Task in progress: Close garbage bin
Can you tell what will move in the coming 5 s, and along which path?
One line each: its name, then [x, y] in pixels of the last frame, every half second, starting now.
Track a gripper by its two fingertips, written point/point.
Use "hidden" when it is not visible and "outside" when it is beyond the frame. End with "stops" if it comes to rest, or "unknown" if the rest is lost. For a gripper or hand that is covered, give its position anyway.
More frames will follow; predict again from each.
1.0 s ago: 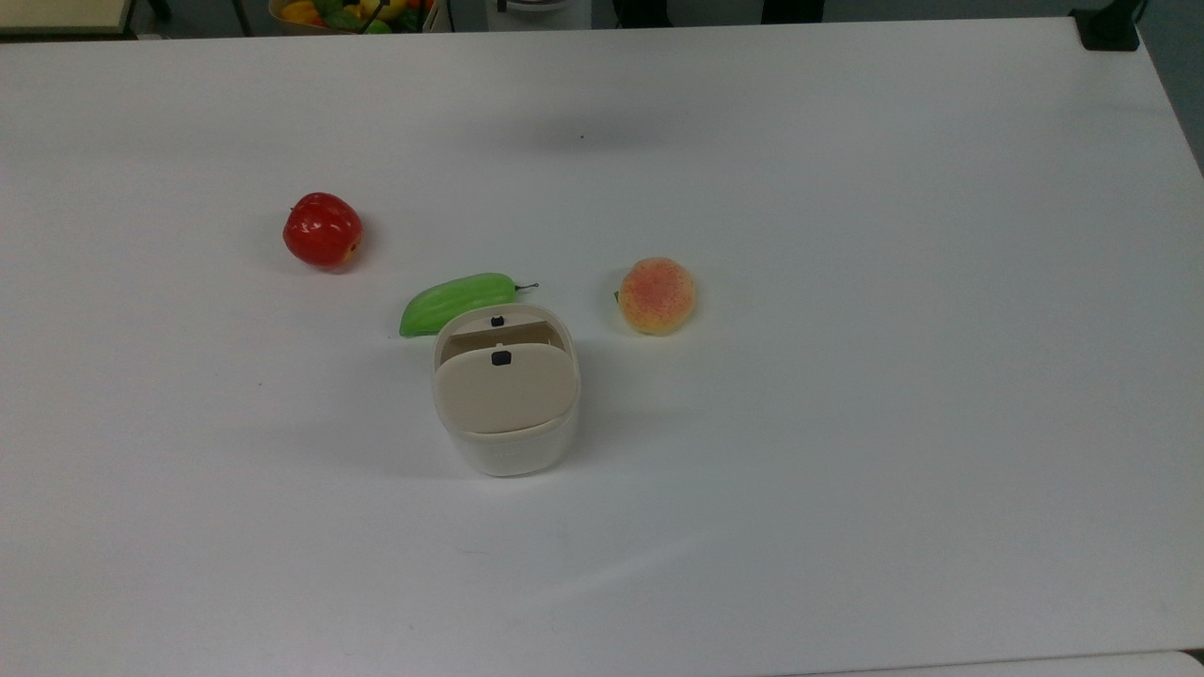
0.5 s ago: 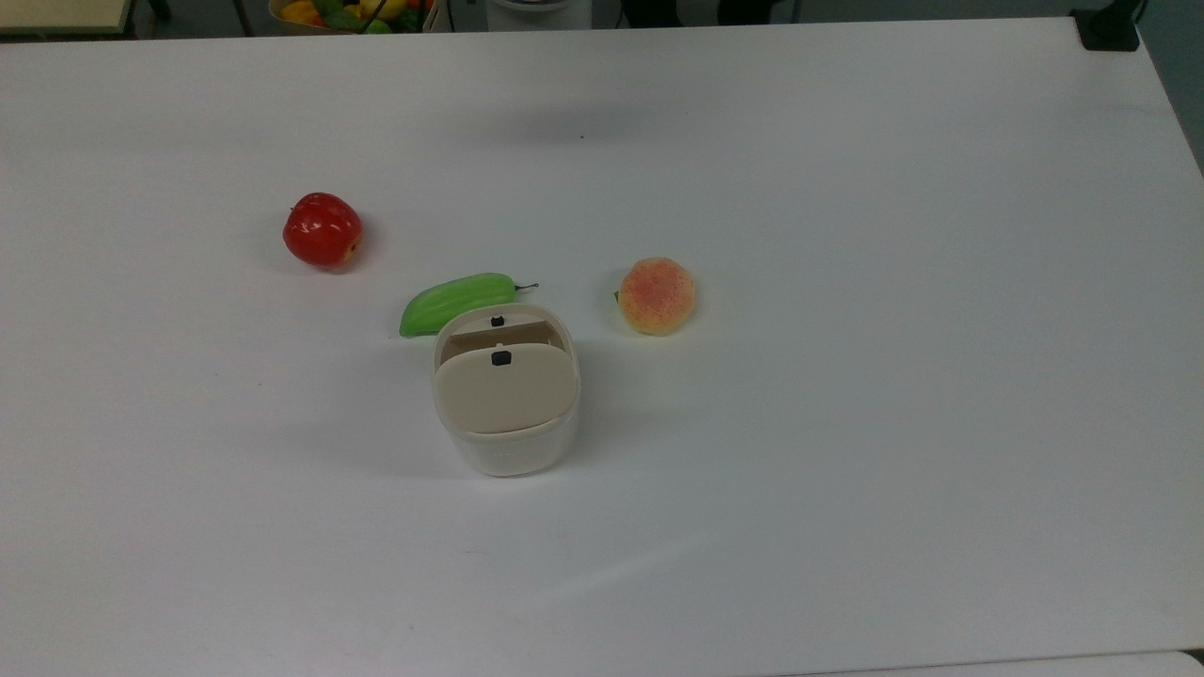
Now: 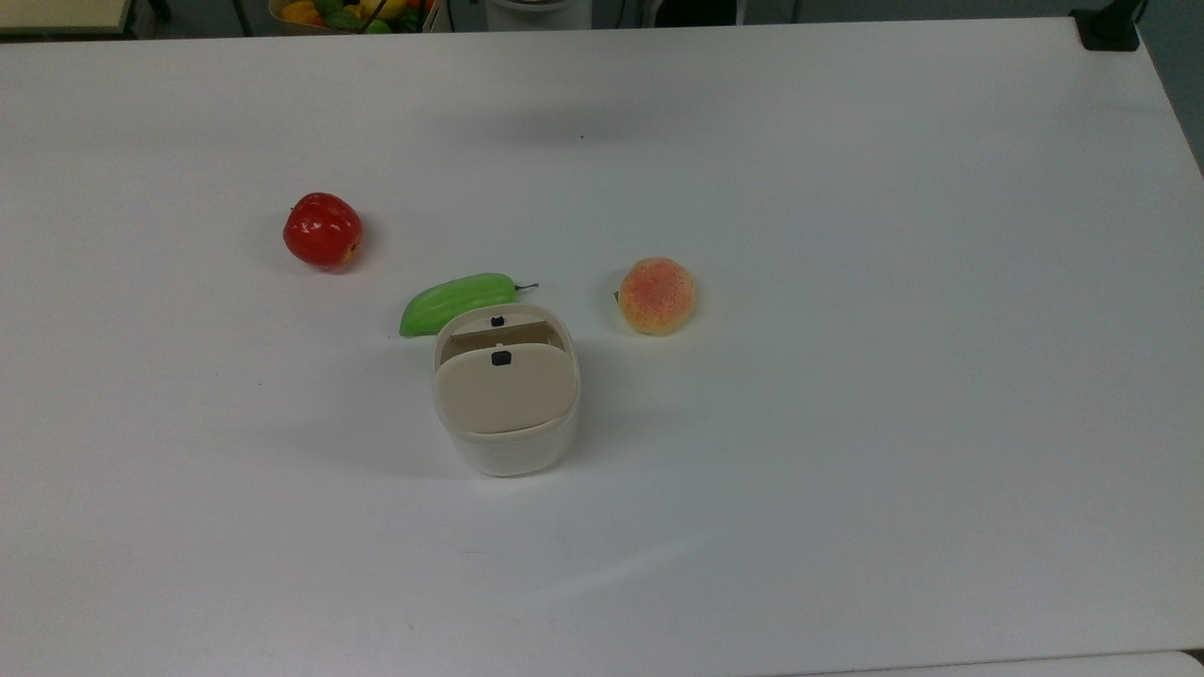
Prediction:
gripper: outside/[473, 1] outside/[479, 3] [430, 11]/[440, 12] [448, 25]/[449, 25] [468, 80]/[470, 80] [471, 166]/[472, 166] [477, 281]/[478, 281] [490, 353]/[491, 353] [492, 383]/[493, 383] [502, 368]/[504, 368] [506, 337]/[507, 337]

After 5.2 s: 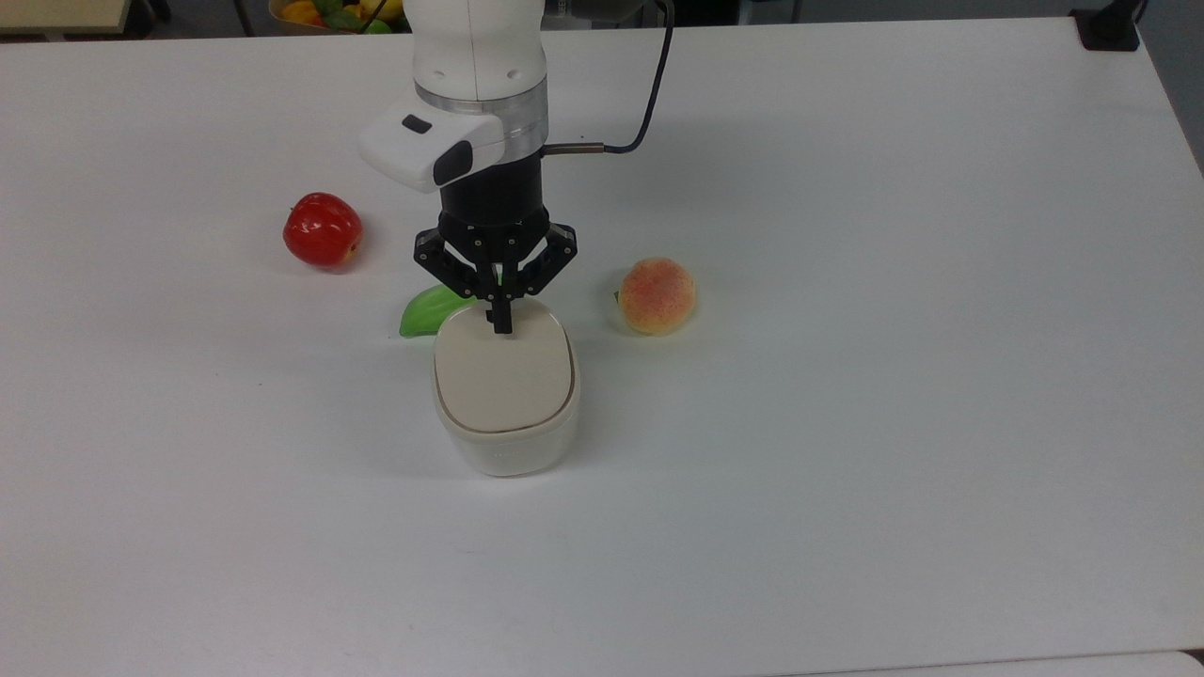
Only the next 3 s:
gripper: [504, 330]/[505, 330] [498, 333]/[499, 333] [501, 339]/[502, 339] [501, 339]/[502, 339] [499, 308]/[500, 308] [487, 151]/[490, 151] [483, 61]/[490, 61]

